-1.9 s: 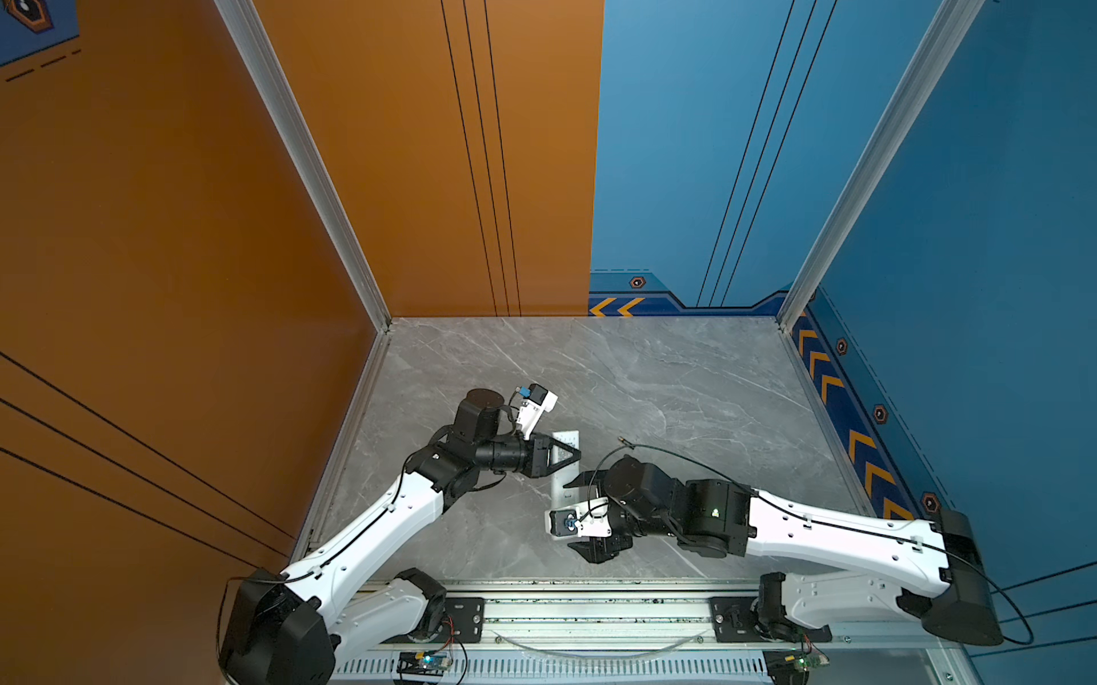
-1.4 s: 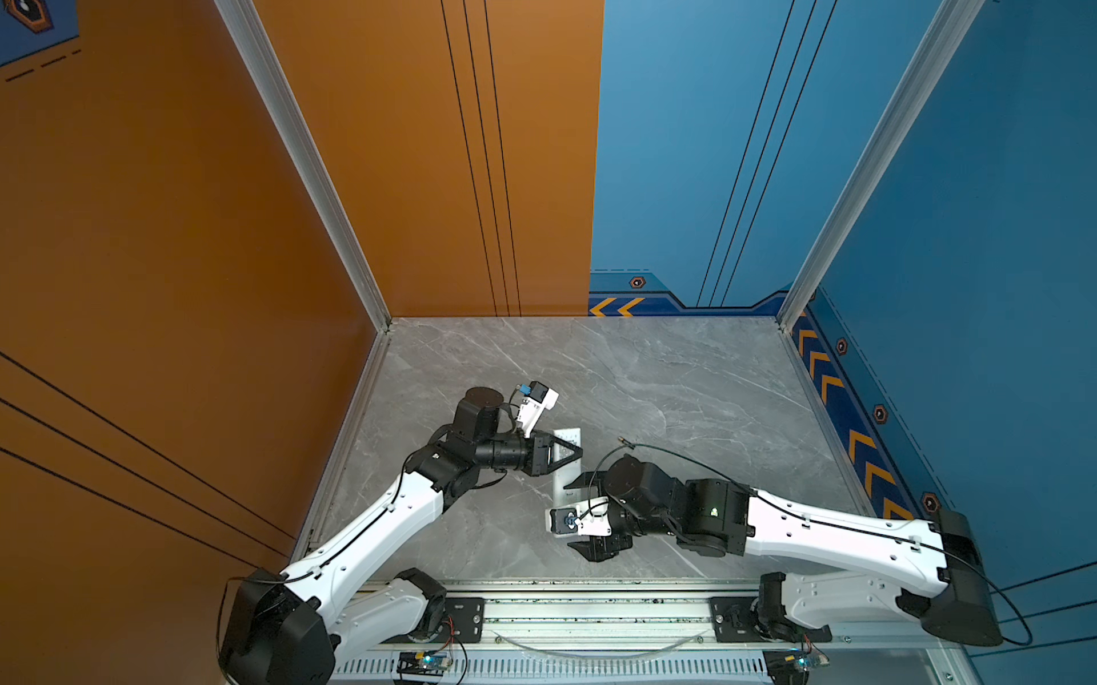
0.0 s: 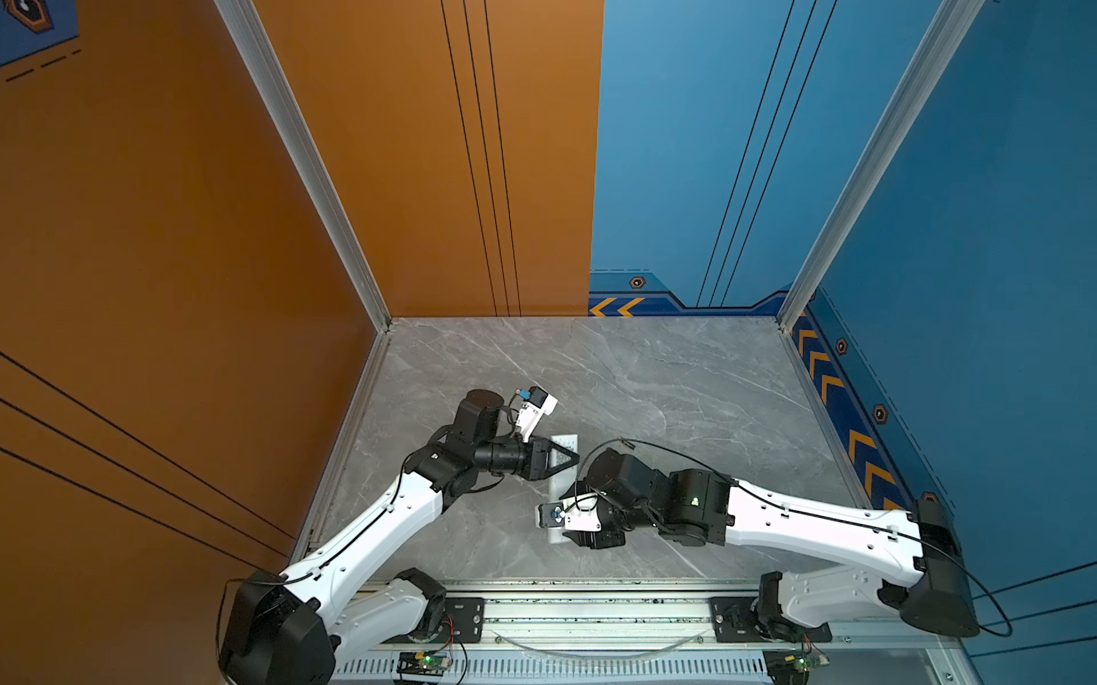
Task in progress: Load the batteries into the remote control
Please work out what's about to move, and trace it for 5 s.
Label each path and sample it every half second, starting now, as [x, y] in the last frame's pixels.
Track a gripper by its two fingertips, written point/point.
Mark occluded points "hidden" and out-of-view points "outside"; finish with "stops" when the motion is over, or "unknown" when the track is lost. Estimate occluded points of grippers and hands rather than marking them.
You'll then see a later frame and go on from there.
robot's right gripper: [566, 531]/[563, 501] [566, 534]/[562, 509] [565, 535]/[562, 513] [566, 536]/[562, 513] [566, 538]/[562, 510] [566, 537]/[562, 509] [566, 537]/[562, 509] [567, 538]/[563, 509] [567, 540]/[562, 506] [570, 539]/[566, 502] [580, 515]/[584, 466]

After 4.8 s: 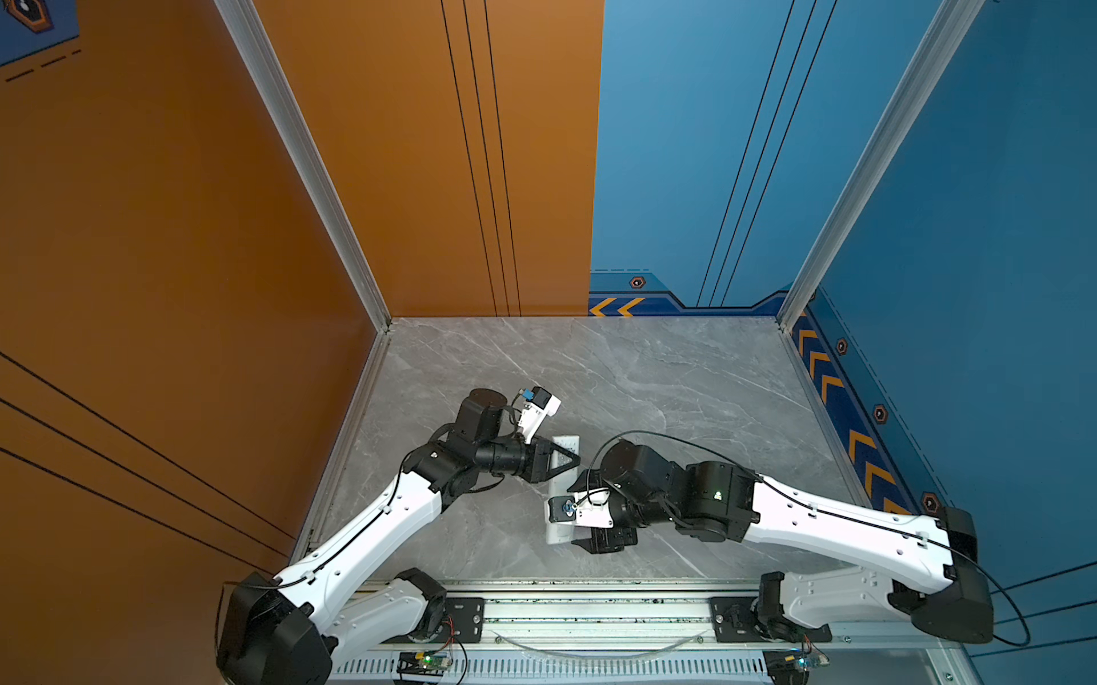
white remote control: [564, 490] [554, 468] [538, 442] stops
white battery cover: [564, 515] [559, 491] [550, 464] stops
robot's left gripper: [573, 459]/[578, 461] [556, 438]/[562, 438] [532, 412]/[539, 411] [528, 409]/[534, 407] stops
robot's right gripper: [574, 538]/[571, 492] [603, 459]/[627, 416] [619, 437]/[655, 409] [595, 447]/[627, 426] [568, 453]/[598, 431] [548, 450]/[576, 429] [544, 450]/[567, 433] [541, 448]/[560, 433] [540, 451]/[556, 438] [539, 450]/[551, 440] [540, 448]/[547, 442]

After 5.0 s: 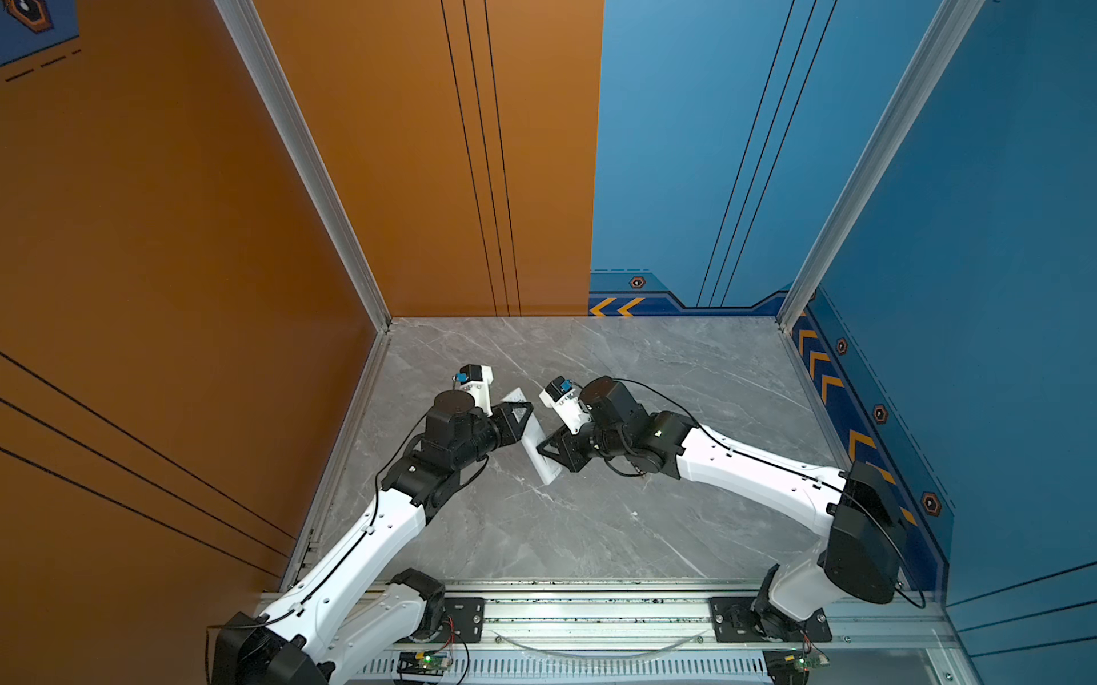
white remote control: [531, 437] [531, 437] [531, 440] [528, 438] [526, 442] [528, 445] [534, 446] [542, 450] [548, 455] stops
white battery cover: [545, 457] [545, 457] [545, 460] [543, 459] [554, 454] [593, 459] [635, 453] [665, 454] [675, 464] stops
robot's left gripper: [525, 408]/[531, 406] [524, 409]/[530, 407] [524, 411]/[530, 409] [521, 410]/[527, 408] [518, 413]/[525, 412] [522, 417]/[528, 415] [530, 416]/[536, 416] [538, 421]/[544, 421] [550, 427]/[555, 428] stops
robot's right gripper: [540, 448]/[547, 442] [540, 448]/[547, 442] [538, 445]/[544, 440] [537, 446]/[543, 441] [545, 438]/[551, 433] [587, 446]/[593, 442] [627, 442]/[634, 438] [660, 439]/[668, 437] [666, 453]/[674, 450] [667, 461]/[678, 458] [668, 462]/[682, 458]

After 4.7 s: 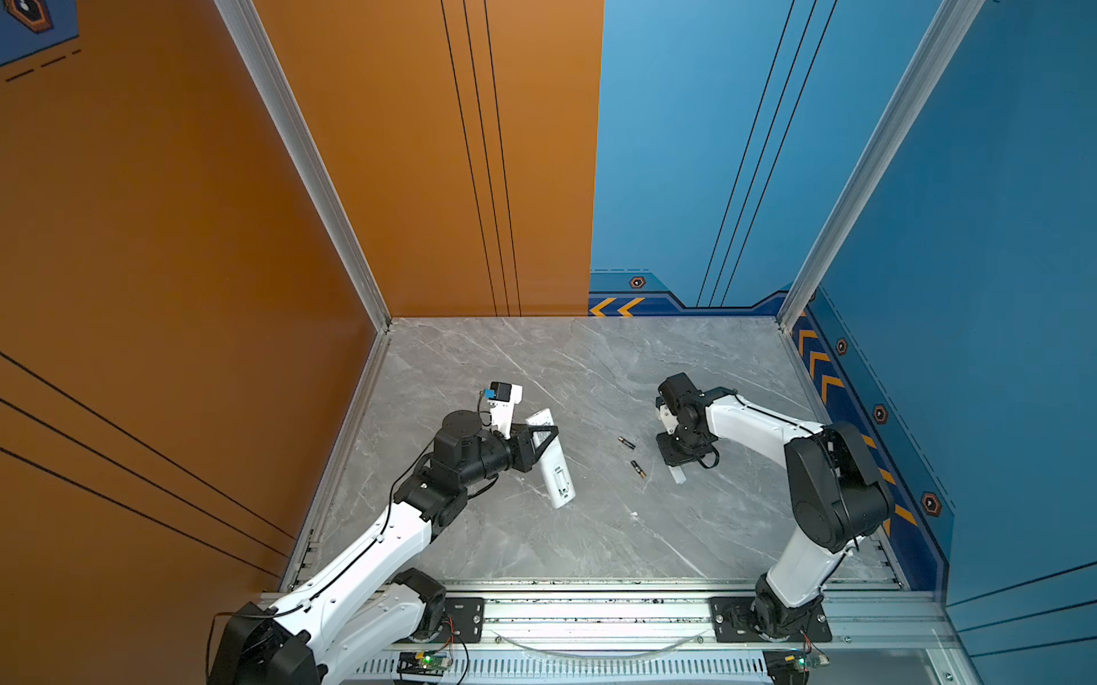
white remote control: [550, 457] [550, 458] [550, 459] [550, 466] [548, 475] stops
robot's left gripper: [551, 429]/[557, 431] [551, 429]/[557, 431] [552, 431]/[557, 432] [551, 435]/[556, 436] [550, 446]/[555, 447] stops
robot's right gripper: [668, 461]/[680, 458] [666, 462]/[683, 457] [655, 459]/[676, 451] [638, 468]/[662, 453] [635, 461]/[655, 448] [630, 461]/[646, 449] [626, 456]/[640, 446] [620, 447]/[633, 438] [616, 441]/[628, 433] stops

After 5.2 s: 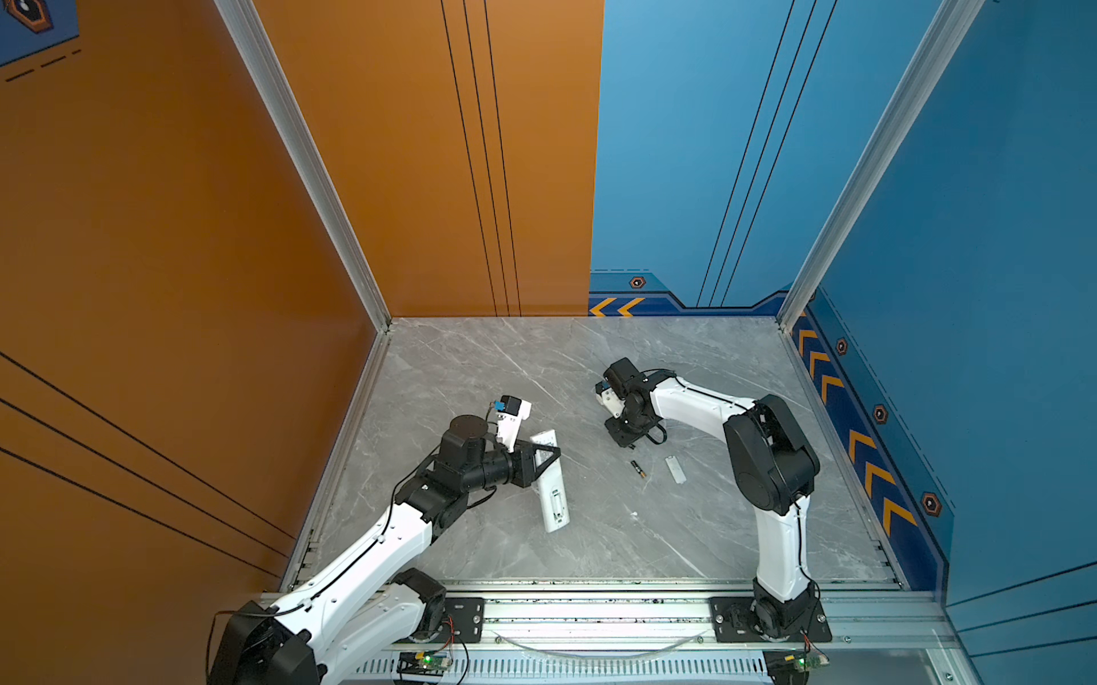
white remote control: [550, 481] [551, 479] [552, 477] [550, 474] [550, 473] [548, 471] [552, 464] [554, 461] [555, 457] [557, 453] [558, 448]
small black battery: [627, 444] [626, 445] [626, 445] [626, 445] hidden hidden hidden [612, 447] [600, 449] stops
robot's left gripper: [554, 451]/[559, 452] [555, 448]/[560, 449] [555, 447]/[560, 448] [553, 443]/[558, 444] [552, 443]/[558, 444] [548, 442]/[553, 442] [549, 435]/[554, 435] [551, 432]/[556, 431] [552, 429]/[557, 429] [553, 423]/[558, 423] [554, 418]/[559, 418]
robot's right gripper: [619, 439]/[624, 435] [620, 438]/[623, 436] [620, 437]/[623, 435] [620, 437]/[623, 435] [620, 433]/[621, 432] [616, 426]/[618, 425] [612, 432]/[614, 431] [607, 432]/[609, 431] [595, 435]/[597, 433] stops

